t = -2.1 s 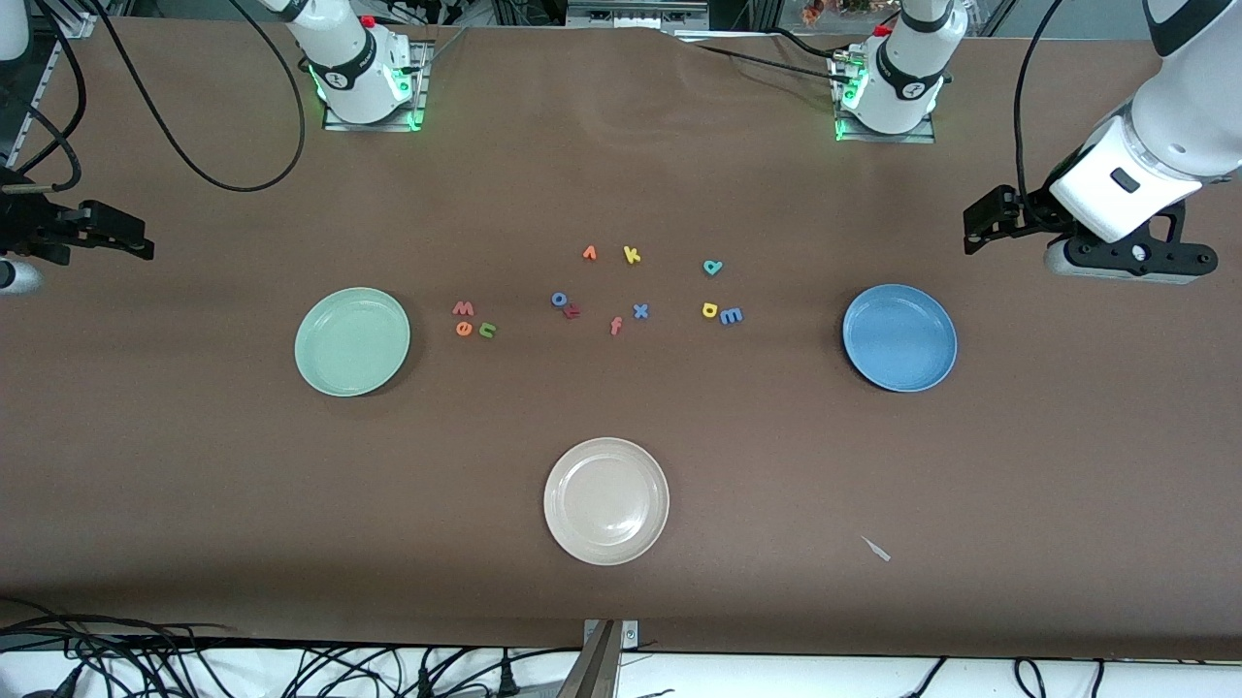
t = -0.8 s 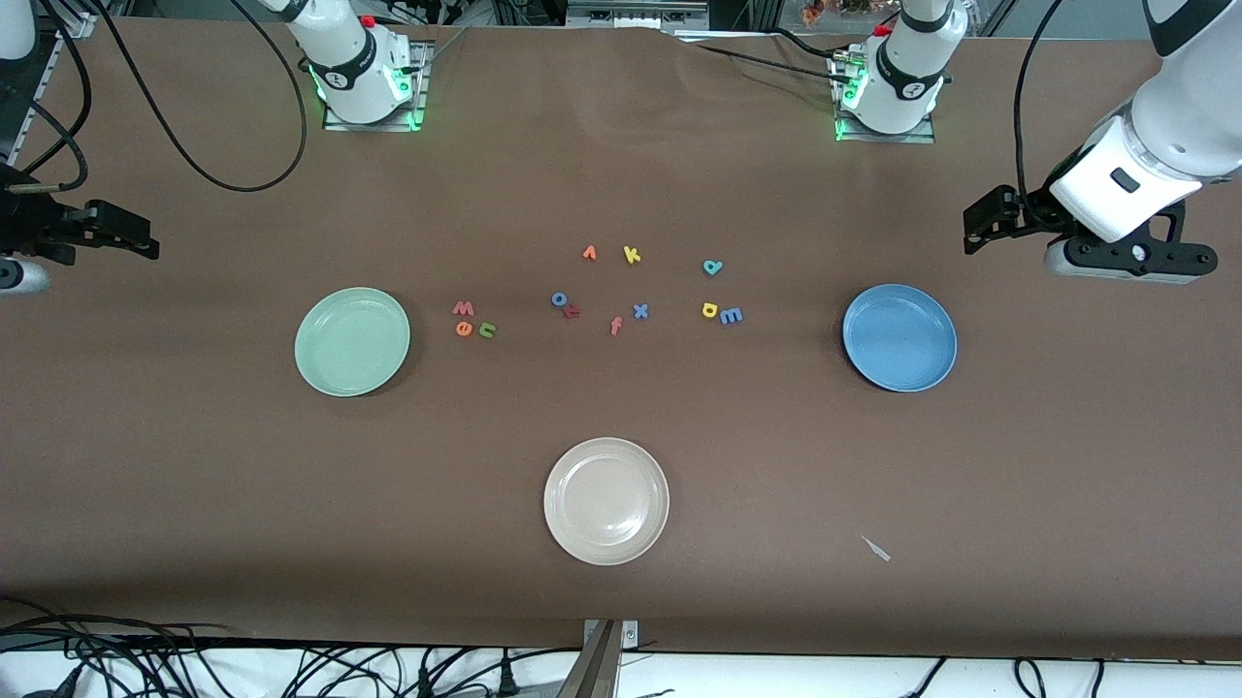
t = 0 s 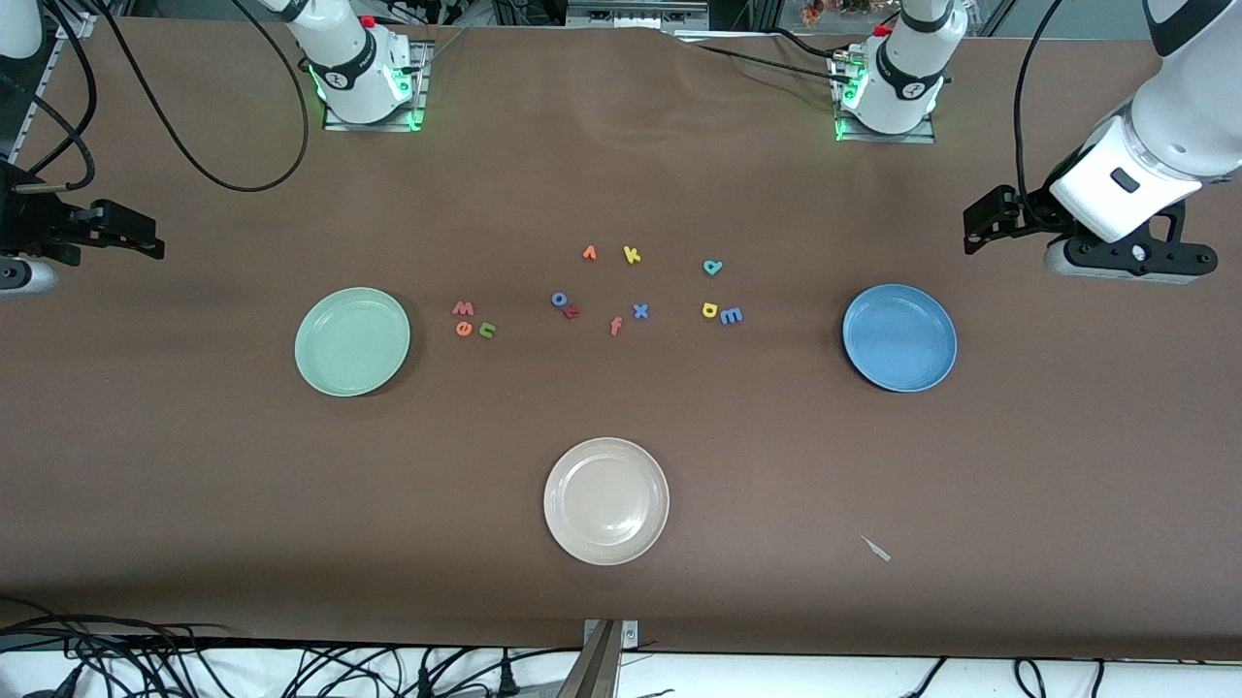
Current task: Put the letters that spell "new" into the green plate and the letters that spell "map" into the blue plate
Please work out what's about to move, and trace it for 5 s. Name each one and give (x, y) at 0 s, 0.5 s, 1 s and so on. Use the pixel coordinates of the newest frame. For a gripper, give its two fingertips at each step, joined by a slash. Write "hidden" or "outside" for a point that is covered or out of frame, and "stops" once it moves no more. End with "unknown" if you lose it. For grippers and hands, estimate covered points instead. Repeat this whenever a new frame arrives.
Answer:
robot's right gripper: (82, 258)/(158, 252) (87, 258)/(164, 251) (66, 246)/(146, 239) (80, 249)/(159, 241) (94, 255)/(170, 247) (111, 249)/(185, 240) stops

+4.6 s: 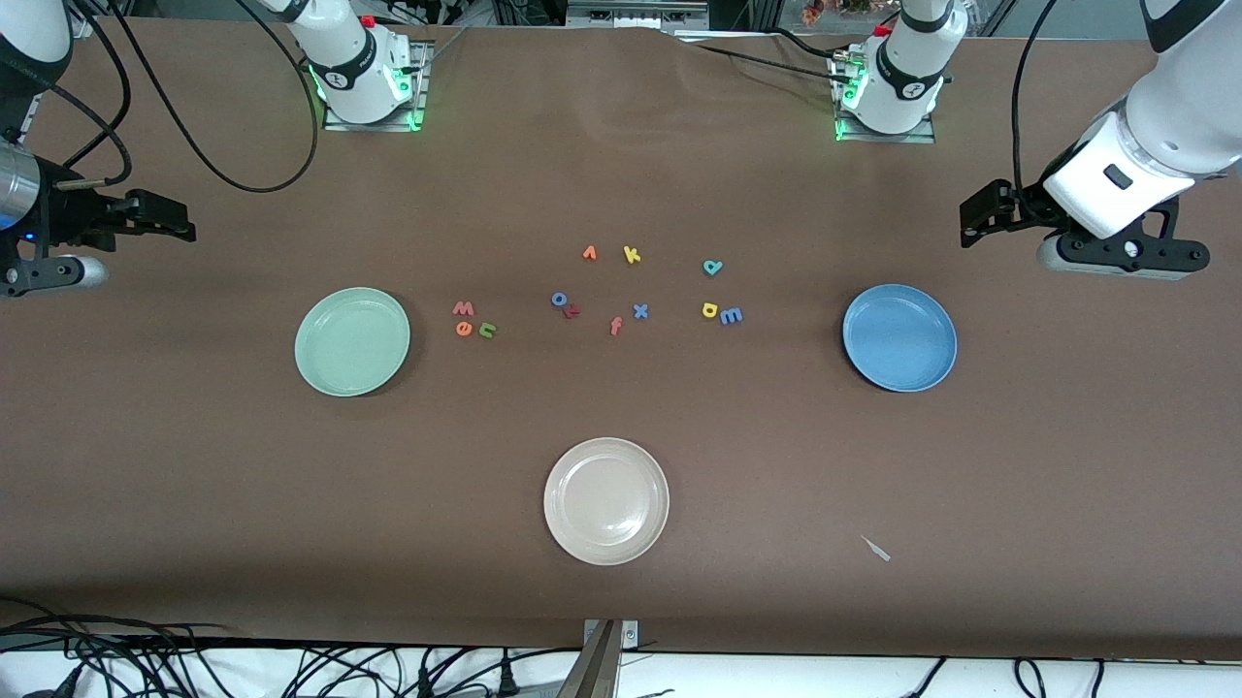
robot's left gripper: (966, 239)/(1043, 245) (966, 239)/(1043, 245) (963, 238)/(1040, 245) (845, 239)/(911, 257) (762, 230)/(813, 263) (756, 275)/(779, 324) (727, 286)/(733, 332) (728, 298)/(729, 332) (729, 312)/(730, 326) (800, 312)/(803, 327) (893, 337)/(899, 354)

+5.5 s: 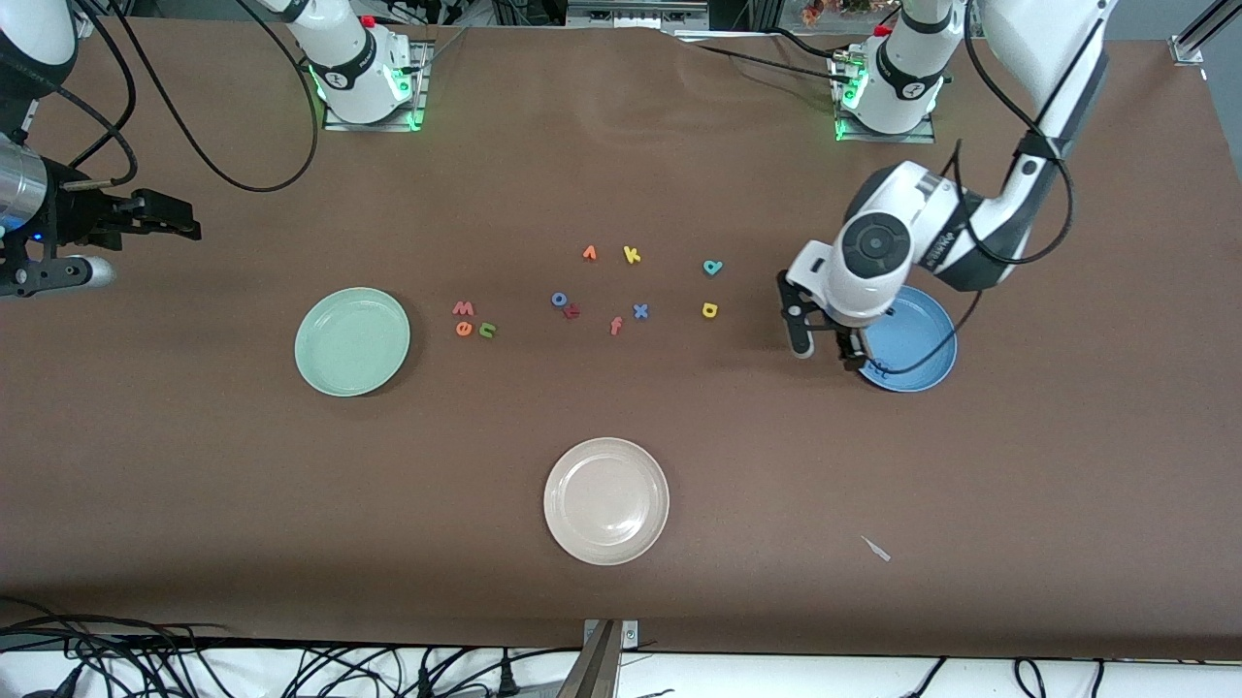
yellow letter a: (710, 310) hidden hidden hidden hidden hidden (887, 343) stops
robot's left gripper: (832, 305)/(845, 354) (732, 277)/(765, 316) (678, 281)/(720, 305) (694, 298)/(719, 313) (724, 304)/(737, 311) (836, 316)/(849, 326) (859, 310)/(894, 337) (775, 274)/(822, 298) (696, 241)/(744, 254) (703, 258)/(746, 276) (697, 251)/(735, 268)
robot's right gripper: (123, 242)/(195, 232) (123, 242)/(195, 232) (118, 246)/(191, 237) (101, 261)/(176, 252) (95, 270)/(171, 262) (200, 302)/(272, 291) (352, 354)/(410, 346) (407, 319)/(459, 313) (425, 306)/(474, 297) (438, 315)/(483, 304) (447, 315)/(485, 306)

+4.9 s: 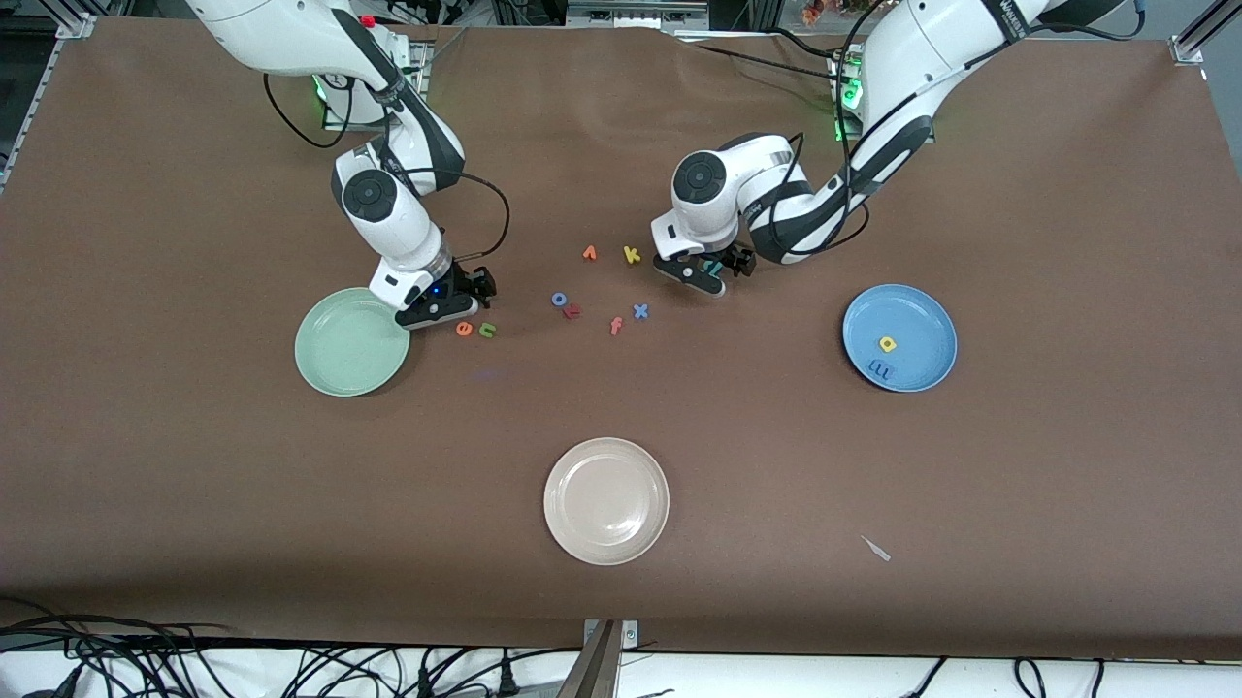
teal letter p: (712, 268) (712, 268) hidden hidden hidden hidden (869, 328) stops
robot's left gripper: (697, 252)/(737, 270) (709, 261)/(722, 267) (733, 274)/(737, 276) (793, 301)/(798, 303) (902, 307)/(920, 315) (875, 282)/(931, 306) (934, 281)/(1004, 303) (976, 273)/(1050, 281) (993, 258)/(1068, 261) (994, 229)/(1070, 231) (996, 241)/(1072, 243)
robot's right gripper: (445, 315)/(486, 305) (458, 316)/(478, 311) (422, 322)/(443, 317) (337, 330)/(362, 322) (387, 328)/(421, 321) (443, 337)/(476, 333) (448, 338)/(479, 333) (447, 333)/(477, 327) (445, 333)/(473, 328) stops

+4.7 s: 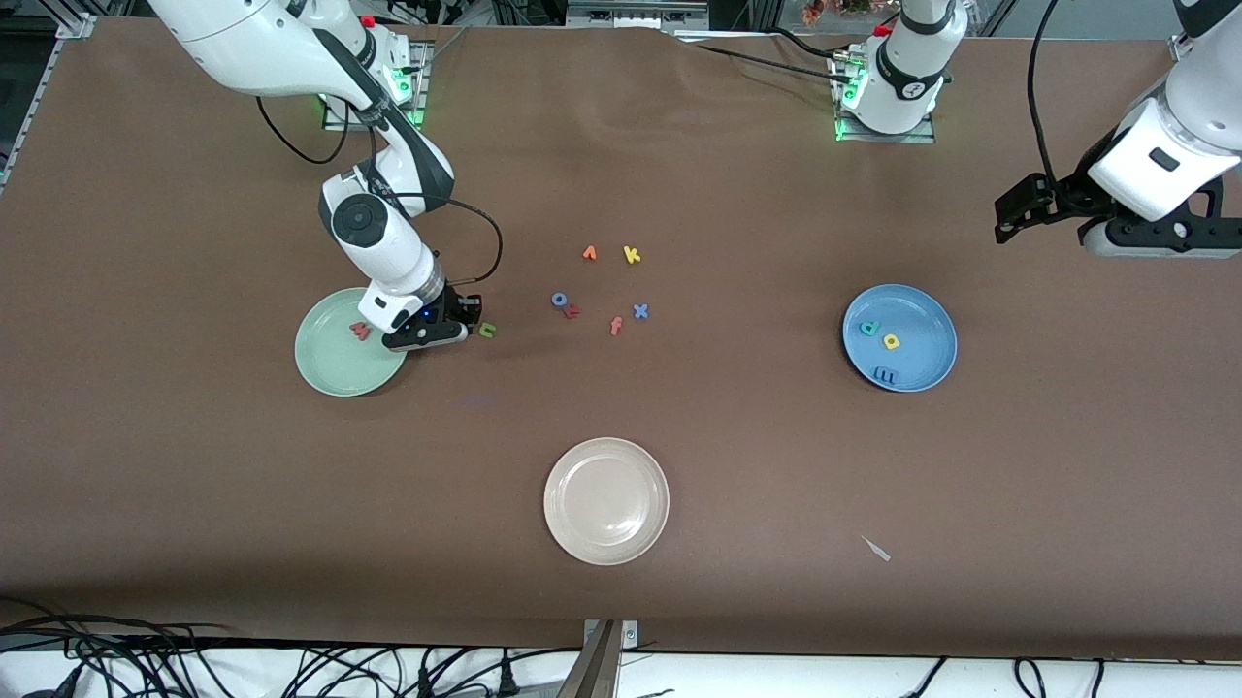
robot's right gripper: (451, 334)/(470, 331) (446, 338)/(461, 335) (373, 338)/(389, 335) (381, 330)/(408, 326) (424, 323)/(450, 321) (478, 329)/(504, 329) (480, 332)/(506, 333) (473, 333)/(499, 332) (479, 334)/(486, 334) (420, 339)/(425, 339) (323, 330)/(342, 327)

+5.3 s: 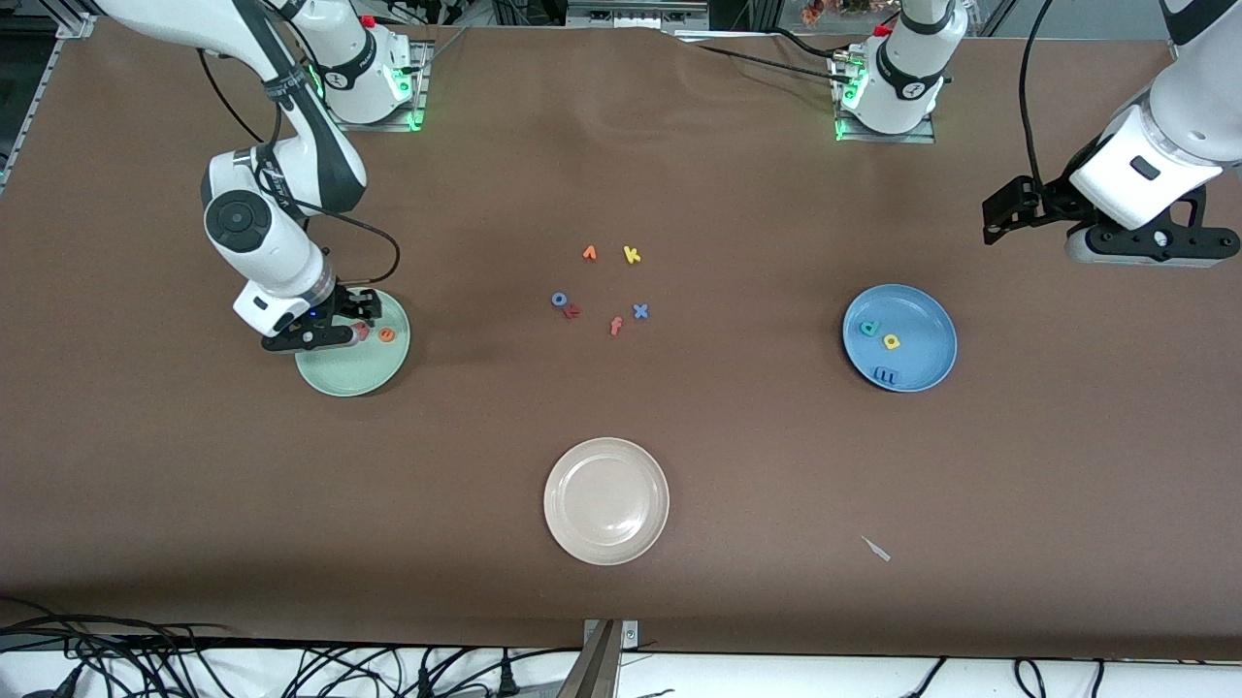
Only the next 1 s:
robot's right gripper: (327, 328)/(366, 324) (284, 311)/(347, 311) (144, 275)/(215, 273)

